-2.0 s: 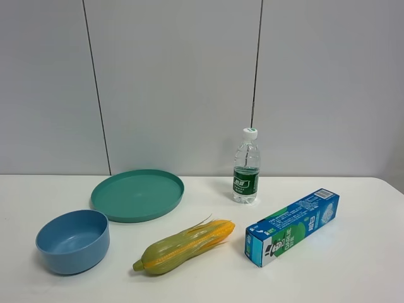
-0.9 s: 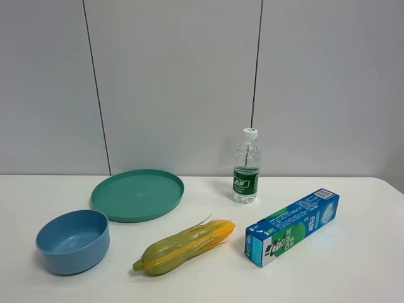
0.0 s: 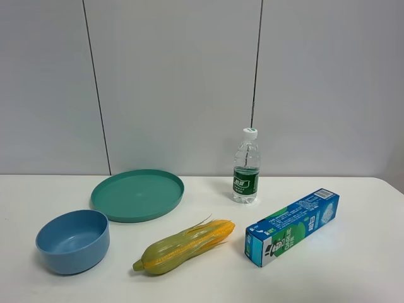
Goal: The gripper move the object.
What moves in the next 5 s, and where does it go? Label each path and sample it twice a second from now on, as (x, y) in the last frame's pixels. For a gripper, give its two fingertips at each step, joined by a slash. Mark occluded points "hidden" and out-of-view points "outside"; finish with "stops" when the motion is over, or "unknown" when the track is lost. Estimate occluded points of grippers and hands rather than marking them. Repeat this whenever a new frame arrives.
clear water bottle with green label: (247, 167) (247, 167) (247, 167) (247, 167) (247, 167) (247, 167) (241, 157) (216, 115) (169, 75) (88, 120) (71, 166)
black robot gripper: outside (300, 131)/(326, 92) (263, 158)/(274, 141) (246, 164)/(252, 155) (232, 164)/(238, 155) (225, 168)/(231, 158) (217, 158)/(225, 148) (192, 119)/(203, 104) (143, 78)/(158, 60) (44, 128)/(65, 103) (25, 182)/(46, 153)

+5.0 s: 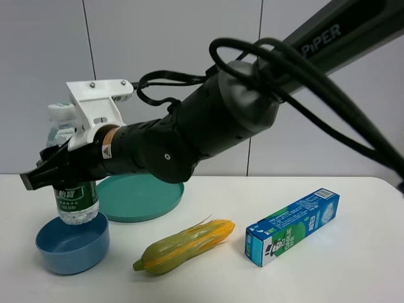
clear water bottle with green label: (71, 166) (70, 192) (71, 203) (75, 206) (79, 208) stops
black robot gripper: (25, 182)/(46, 153) (28, 212)/(47, 184) (32, 229)/(48, 201) (25, 170)/(40, 143) (11, 65)/(26, 41) outside outside outside outside outside outside

